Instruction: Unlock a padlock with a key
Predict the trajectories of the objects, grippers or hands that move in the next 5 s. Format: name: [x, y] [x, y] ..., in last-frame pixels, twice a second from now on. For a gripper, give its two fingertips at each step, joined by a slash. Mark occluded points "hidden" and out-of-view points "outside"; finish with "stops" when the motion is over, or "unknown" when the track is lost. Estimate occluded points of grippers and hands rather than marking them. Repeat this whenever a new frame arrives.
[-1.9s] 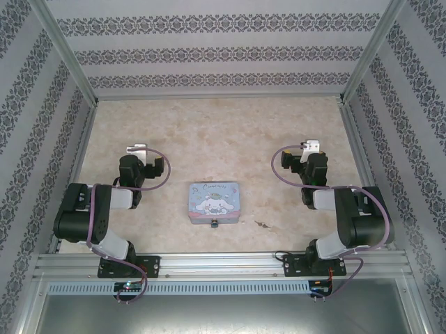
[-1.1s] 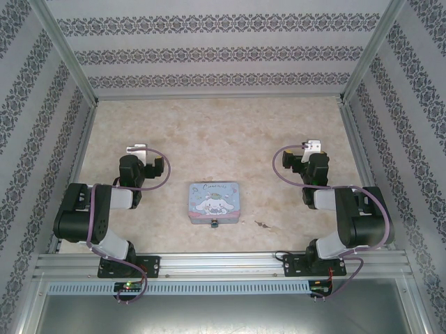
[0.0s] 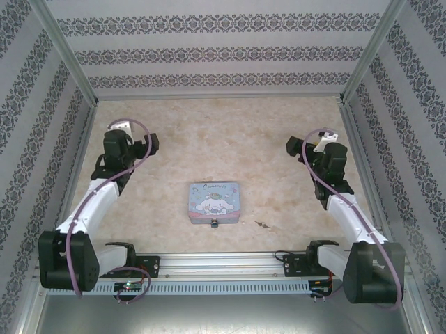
light blue cartoon tin box: [215, 202] [215, 202] [214, 202] [215, 196] [224, 175] [224, 170] stops
small blue padlock: [215, 223] [215, 223] [215, 223] [216, 218] [224, 196] [224, 191] stops
robot's left gripper: [130, 141]/[153, 136] [157, 175]/[176, 166] [178, 202]/[195, 195] [194, 199]/[205, 194] [203, 173]/[216, 166] [203, 170]/[219, 163] [192, 161]/[209, 153] [190, 167]/[207, 159] stops
robot's right gripper: [293, 136]/[313, 142] [247, 174]/[259, 176] [236, 197]/[248, 199] [233, 193]/[240, 195] [240, 167]/[245, 169] [238, 161]/[249, 167] [255, 192]/[266, 198] [251, 213]/[263, 216] [251, 220]/[263, 221] [254, 224]/[266, 223] [257, 225]/[266, 223]

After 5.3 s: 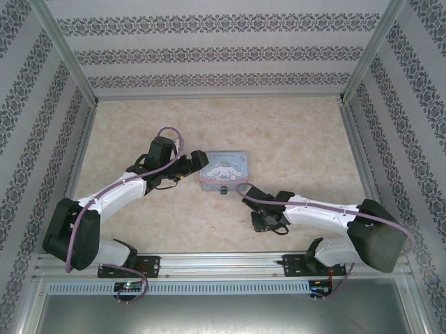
small metal keys on a ring: hidden hidden hidden [249, 188] [242, 173] [236, 163] [236, 161] [237, 152] [236, 145] stops
robot's left gripper: [192, 170]/[208, 160] [192, 170]/[208, 160] [183, 170]/[201, 160] [191, 165]/[204, 153] [208, 159]/[216, 144] [216, 157]/[223, 144] [223, 154]/[229, 142] [225, 157]/[228, 144] [233, 153]/[231, 140] [236, 148]/[233, 136] [236, 145]/[233, 136]
robot's right gripper: [258, 224]/[266, 223] [257, 220]/[258, 220] [252, 214]/[252, 214] [247, 185]/[248, 186] [237, 160]/[237, 160] [233, 156]/[233, 157] [233, 156]/[233, 156] [242, 145]/[242, 145] [237, 137]/[237, 137] stops

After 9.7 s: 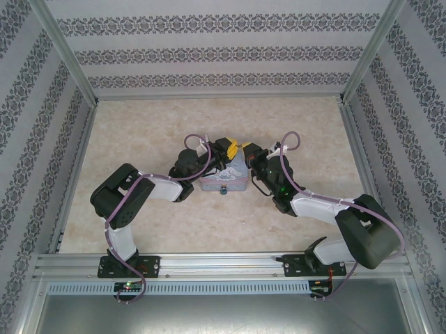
robot's left gripper: [238, 144]/[237, 141] [238, 143]/[237, 143] [237, 143]/[237, 143] [233, 150]/[233, 150] [231, 136]/[231, 135] [230, 140]/[230, 140] [232, 138]/[233, 138] [234, 135]/[234, 135] stops
robot's right gripper: [243, 144]/[244, 144] [244, 143]/[244, 143] [245, 140]/[246, 146] [269, 139]/[271, 148] [248, 141]/[251, 146] [238, 136]/[240, 139] [233, 137]/[235, 138] stops

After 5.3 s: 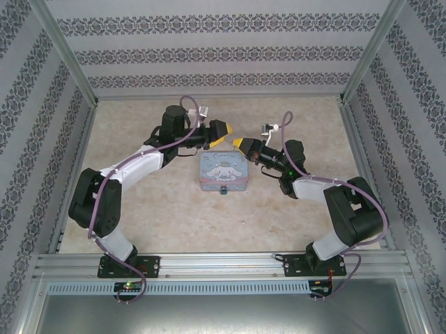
small blue padlock: [224, 191] [224, 191] [224, 191] hidden [221, 186] [220, 185] stops
small metal keys on a ring: [233, 147] [240, 161] [239, 182] [238, 184] [235, 175] [232, 176] [228, 182] [228, 182] [230, 174] [230, 165] [228, 162]
robot's left gripper: [225, 137]/[232, 130] [208, 156]/[219, 148] [210, 198]/[225, 193] [214, 191]/[229, 186] [211, 181]/[225, 175] [209, 184]/[223, 177] [206, 185]/[220, 179] [206, 184]/[219, 178] [206, 185]/[219, 180] [212, 189]/[225, 188] [214, 188]/[226, 190]
robot's right gripper: [234, 140]/[234, 141] [243, 155]/[243, 156] [241, 179]/[241, 179] [240, 182]/[240, 182] [236, 170]/[236, 170] [236, 166]/[236, 166] [230, 181]/[230, 181] [231, 181]/[232, 181] [231, 173]/[231, 173] [233, 159]/[233, 159] [230, 157]/[231, 157]

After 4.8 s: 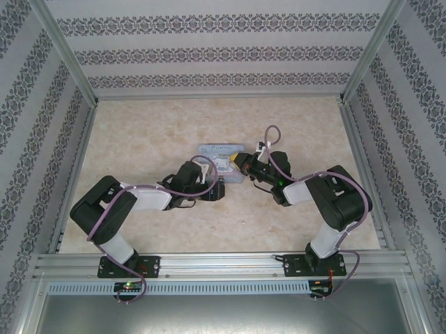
small metal keys on a ring: [229, 161] [228, 163] [227, 161] [227, 161] [227, 161] [227, 161] [227, 161] [227, 161] [233, 160] [237, 183] [237, 194]
robot's left gripper: [213, 189]/[226, 190] [215, 186]/[227, 189] [221, 181]/[233, 185] [224, 180]/[235, 182] [224, 181]/[234, 181] [227, 179]/[235, 177] [226, 180]/[231, 178] stops
robot's right gripper: [231, 156]/[231, 156] [230, 158]/[230, 158] [229, 156]/[229, 157] [229, 156]/[230, 156] [229, 155]/[230, 156] [229, 155]/[230, 156] [229, 155]/[229, 156] [229, 155]/[229, 155] [235, 154]/[235, 155] [243, 181]/[243, 181] [239, 192]/[239, 192]

